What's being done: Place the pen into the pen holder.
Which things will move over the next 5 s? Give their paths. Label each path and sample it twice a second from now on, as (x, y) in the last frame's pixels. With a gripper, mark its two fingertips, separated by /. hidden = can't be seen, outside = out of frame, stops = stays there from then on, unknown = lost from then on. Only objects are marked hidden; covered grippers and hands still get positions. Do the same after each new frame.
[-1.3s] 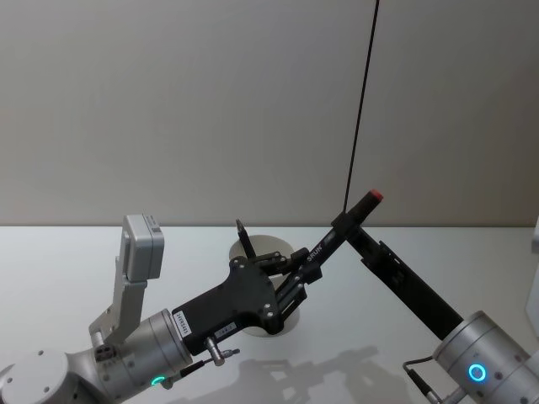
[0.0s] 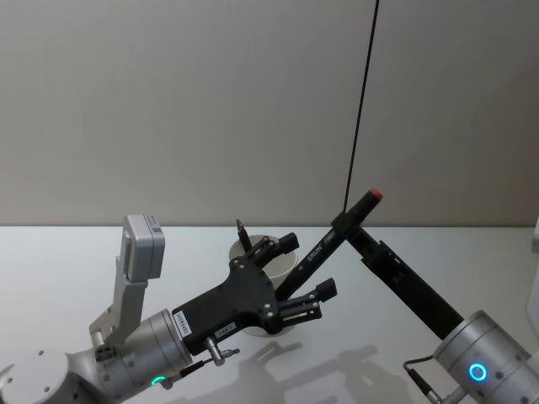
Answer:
black marker with red ends: (328, 246) (338, 240) (353, 220) (337, 203) (317, 197) (307, 197) (297, 201) (288, 220) (279, 262) (269, 284) (269, 284)
robot's right gripper: (344, 214)/(349, 218) (355, 208)/(360, 212) (369, 190)/(376, 193) (350, 173)/(358, 175) (327, 168)/(336, 168) (317, 168)/(326, 168) (304, 170)/(314, 170) (293, 177)/(303, 177) (280, 179)/(307, 177) (273, 180)/(317, 177) (298, 165)/(342, 166)

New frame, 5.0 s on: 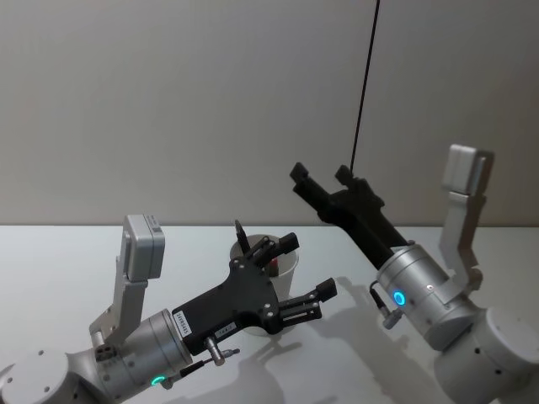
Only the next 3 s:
robot's left gripper: (296, 234)/(333, 279) (296, 234)/(333, 279) (283, 236)/(322, 278) (245, 241)/(289, 277) (202, 243)/(251, 275) (157, 242)/(210, 271) (122, 241)/(178, 268)
robot's right gripper: (298, 165)/(342, 166) (335, 150)/(380, 155) (334, 178)/(382, 178) (336, 240)/(388, 229) (338, 276)/(393, 259) stops

